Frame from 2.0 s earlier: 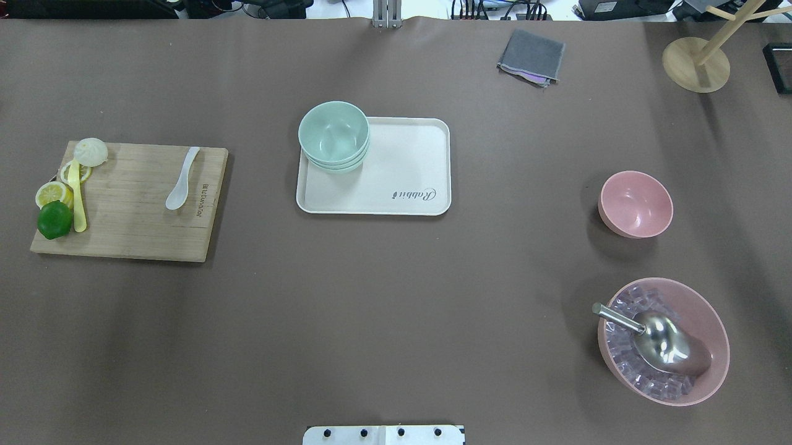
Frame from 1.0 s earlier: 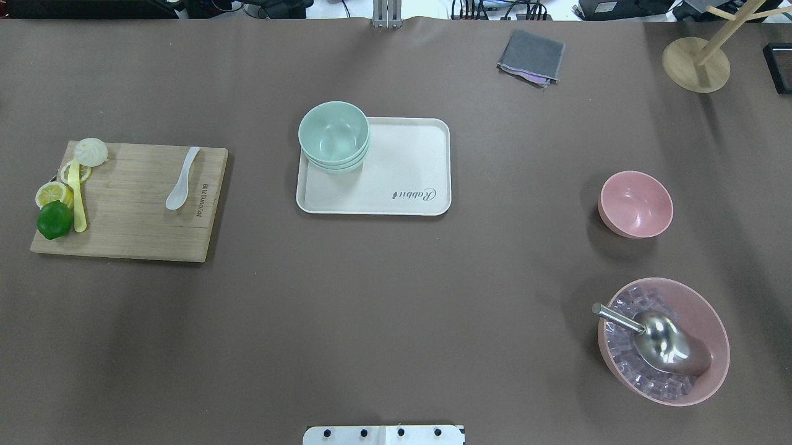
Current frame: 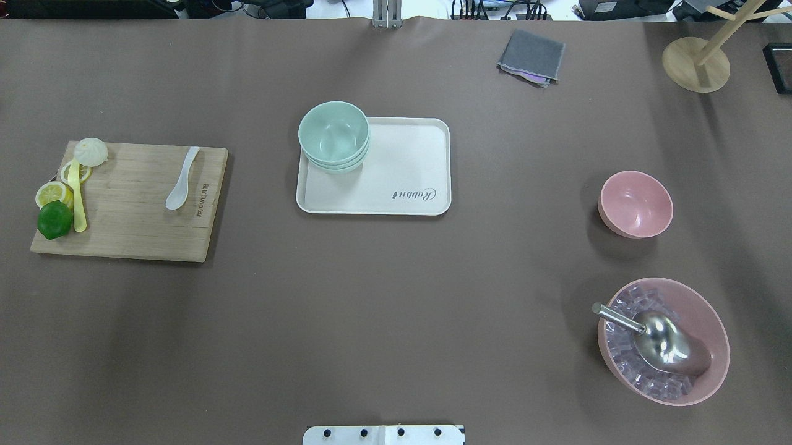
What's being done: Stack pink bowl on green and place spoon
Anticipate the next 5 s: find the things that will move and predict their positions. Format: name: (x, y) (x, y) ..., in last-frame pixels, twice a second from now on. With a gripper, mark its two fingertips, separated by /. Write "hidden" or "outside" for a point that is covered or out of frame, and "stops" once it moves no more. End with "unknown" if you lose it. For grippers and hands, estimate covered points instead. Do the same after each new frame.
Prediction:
robot's right gripper: outside outside outside outside outside outside outside outside outside (756, 112)/outside (711, 85)/(757, 87)

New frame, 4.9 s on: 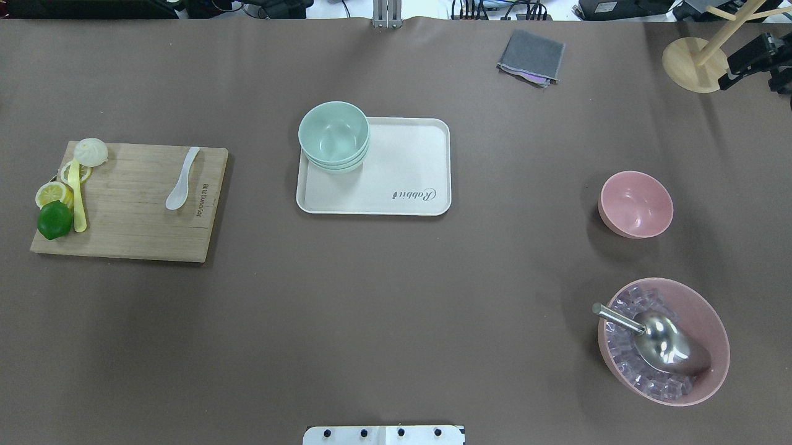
small pink bowl: (635, 204) (635, 204) (635, 204) (635, 204) (635, 204) (633, 204) (624, 189) (610, 161) (597, 134) (584, 112) (571, 98)
robot's left gripper: outside outside outside outside outside outside outside outside/(6, 109) (97, 119)/(139, 127) (141, 146)/(180, 152) (175, 166)/(211, 172)
robot's right gripper: (720, 88)/(766, 89) (665, 102)/(705, 111) (649, 157)/(687, 165) (639, 196)/(678, 201) (648, 206)/(687, 211) (646, 209)/(676, 212) (655, 211)/(658, 211) (637, 180)/(639, 180) (625, 147)/(627, 148) (611, 124)/(613, 125) (598, 111)/(600, 112)

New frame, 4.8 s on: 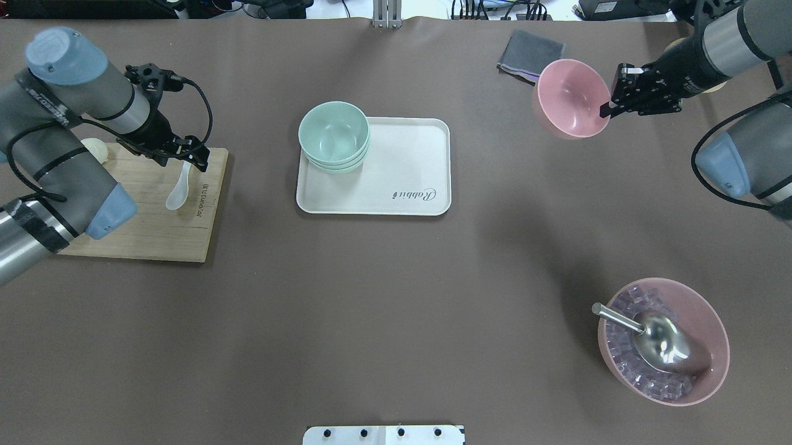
small pink bowl: (572, 99) (569, 97) (567, 95) (568, 95) (568, 95) (568, 95) (569, 96) (561, 90) (543, 76) (525, 61) (480, 59)
white soup spoon: (181, 182) (181, 182) (181, 182) (181, 182) (181, 182) (181, 182) (181, 182) (176, 176) (165, 160) (153, 144) (146, 133)
robot's left gripper: (164, 160)/(201, 165) (177, 168)/(212, 174) (176, 168)/(208, 173) (178, 167)/(205, 172) (178, 166)/(202, 169) (177, 164)/(199, 168) (178, 165)/(197, 169) (181, 167)/(196, 170) (185, 165)/(192, 166) (164, 137)/(172, 137) (147, 115)/(155, 115)
robot's right gripper: (601, 115)/(603, 115) (597, 110)/(599, 111) (597, 110)/(598, 111) (597, 111)/(599, 112) (597, 111)/(599, 112) (598, 111)/(599, 112) (598, 112)/(600, 112) (599, 112)/(600, 113) (598, 111)/(599, 112) (577, 89)/(579, 90) (503, 75)/(505, 76)

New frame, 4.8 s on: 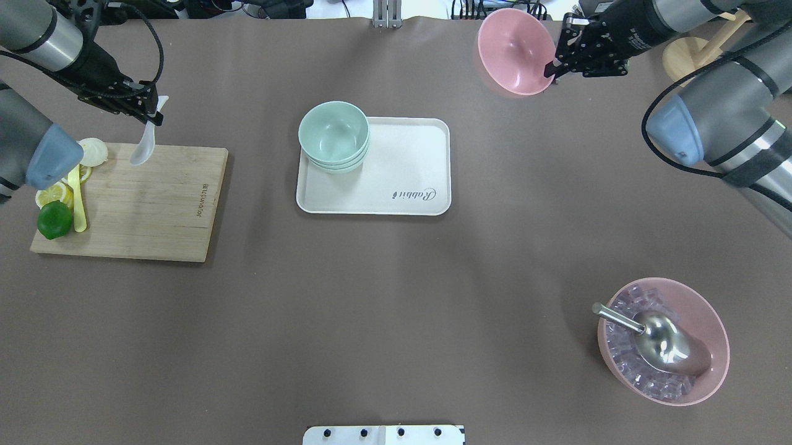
small pink bowl: (515, 53) (436, 66) (357, 79) (338, 99) (332, 111) (330, 116) (331, 122) (333, 128) stops
white soup spoon: (147, 135) (143, 131) (139, 128) (139, 127) (138, 128) (138, 129) (137, 130) (138, 129) (154, 118) (189, 92) (259, 108)
robot's left gripper: (152, 121)/(160, 122) (144, 112)/(152, 112) (144, 112)/(151, 112) (144, 113)/(151, 112) (143, 113)/(151, 113) (142, 114)/(150, 114) (142, 114)/(150, 114) (142, 114)/(150, 114) (156, 103)/(164, 103) (197, 77)/(204, 78) (264, 91)/(271, 92)
robot's right gripper: (544, 74)/(546, 75) (453, 82)/(454, 83) (388, 96)/(390, 97) (373, 115)/(375, 115) (369, 126)/(371, 126) (365, 130)/(367, 131) (363, 133)/(365, 133) (359, 130)/(371, 135) (347, 117)/(389, 132) (375, 97)/(417, 115) (441, 92)/(481, 108)

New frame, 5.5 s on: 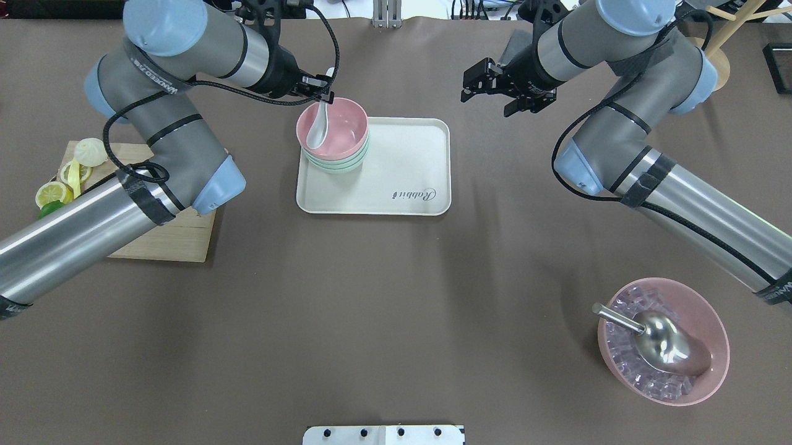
white soup spoon: (321, 115) (334, 109) (334, 107) (333, 111) (333, 116) (332, 121) stops
robot's left gripper: (321, 96)/(328, 97) (337, 92)/(344, 93) (337, 88)/(344, 89) (327, 86)/(352, 90) (283, 68)/(324, 71) (182, 66)/(223, 65) outside/(46, 71) outside outside outside outside
robot's right gripper: (463, 98)/(502, 112) (464, 98)/(503, 112) (464, 98)/(503, 112) (464, 98)/(503, 112) (498, 84)/(537, 98) (618, 92)/(662, 96) (741, 132)/(788, 129) outside outside outside outside

